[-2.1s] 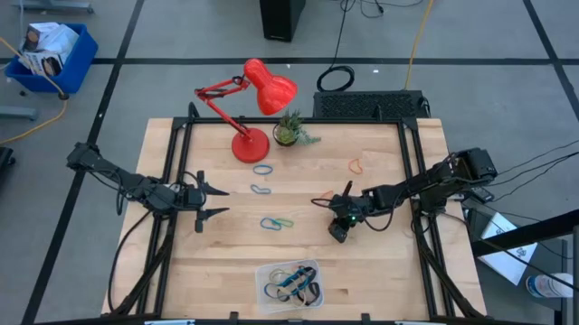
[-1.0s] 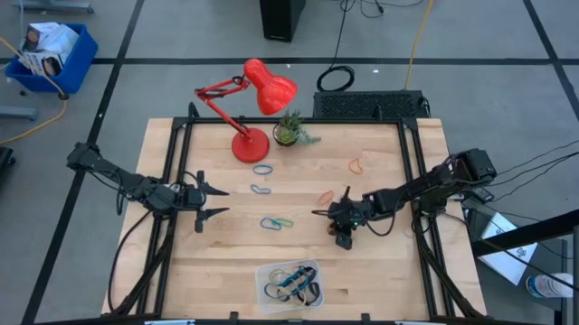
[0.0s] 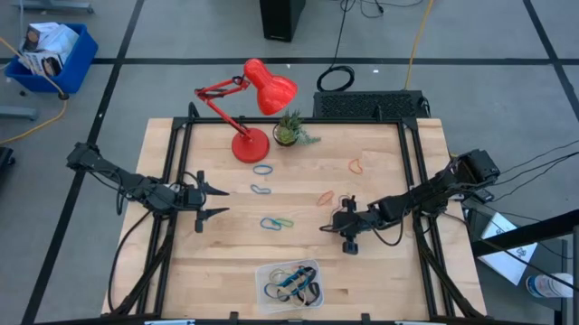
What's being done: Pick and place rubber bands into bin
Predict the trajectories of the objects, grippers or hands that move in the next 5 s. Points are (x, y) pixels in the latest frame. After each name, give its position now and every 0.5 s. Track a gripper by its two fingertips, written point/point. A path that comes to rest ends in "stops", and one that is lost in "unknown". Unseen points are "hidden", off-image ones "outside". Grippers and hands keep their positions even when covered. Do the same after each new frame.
red rubber band: (337, 212) (333, 214) (327, 216) stops
robot's right gripper: (341, 230)/(341, 229) (321, 215)/(321, 215) (328, 193)/(328, 193) (328, 195)/(328, 191) (327, 196)/(330, 184) (320, 185)/(322, 173) (320, 197)/(319, 186) (325, 213)/(321, 204) (324, 215)/(320, 207) (325, 215)/(322, 210) (322, 212)/(322, 212)

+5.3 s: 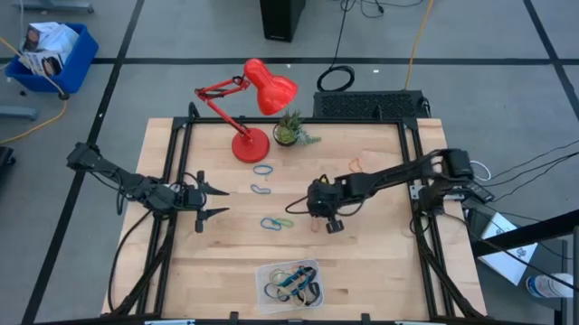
red rubber band: (320, 217) (308, 211) (295, 219) (280, 257) (283, 289) (287, 291) stops
robot's left gripper: (230, 195)/(230, 209) (230, 195)/(230, 209) (230, 195)/(230, 209) (230, 195)/(230, 209) (230, 196)/(230, 209) (230, 196)/(230, 209) (230, 196)/(230, 209) (230, 196)/(230, 209) (230, 194)/(230, 207) (233, 193)/(232, 207) (257, 207)/(256, 221)
robot's right gripper: (316, 211)/(316, 211) (304, 190)/(304, 190) (301, 207)/(301, 207) (285, 249)/(285, 249) (290, 275)/(290, 275) (292, 281)/(292, 280) (296, 280)/(293, 268) (311, 258)/(307, 245) (328, 220)/(328, 207) (340, 202)/(341, 193) (345, 190)/(346, 182)

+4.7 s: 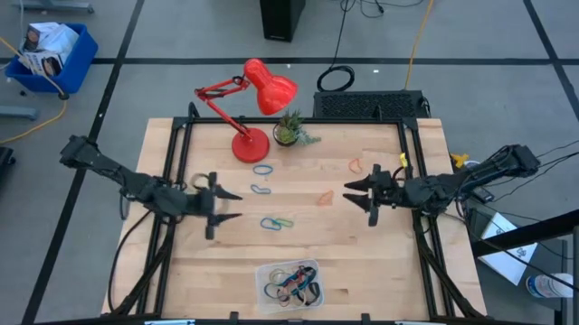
bright blue rubber band: (271, 224) (271, 224) (271, 224) (271, 224) (271, 223) (276, 217) (282, 222) (287, 251) (291, 278) stops
robot's left gripper: (243, 199)/(243, 214) (263, 212)/(263, 225) (265, 208)/(267, 220) (265, 213)/(266, 223) (268, 218)/(268, 219) (272, 215)/(272, 215) (273, 209)/(273, 209) (281, 233)/(281, 233) (287, 268)/(287, 268) (286, 275)/(285, 275) (287, 273)/(287, 273)

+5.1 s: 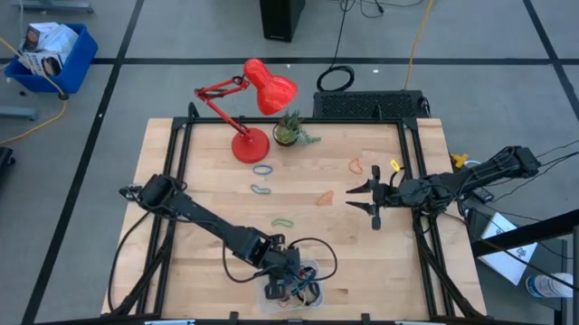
robot's left gripper: (288, 272)/(288, 273) (289, 268)/(289, 271) (287, 270)/(286, 279) (289, 251)/(289, 260) (293, 236)/(292, 246) (283, 208)/(284, 217) (284, 215)/(285, 222) (283, 216)/(283, 223) (285, 217)/(286, 225) stops

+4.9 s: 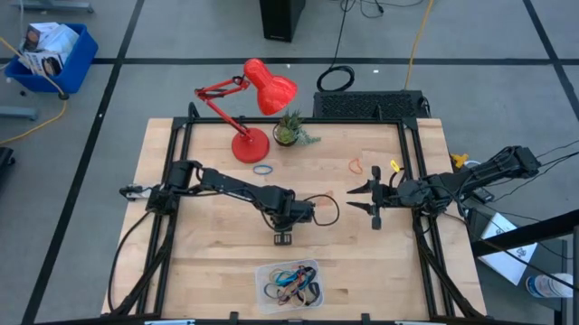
green rubber band: hidden hidden hidden (292, 227) (295, 249) (298, 271) (298, 286) (297, 285) (296, 284) stops
robot's left gripper: (285, 220)/(285, 225) (288, 223)/(288, 223) (292, 225)/(292, 225) (296, 225)/(296, 225) (293, 253)/(293, 253) (291, 276)/(291, 276) (288, 280)/(288, 280) (290, 277)/(289, 280) (291, 275)/(290, 279) (291, 271)/(290, 282) (293, 261)/(291, 273)

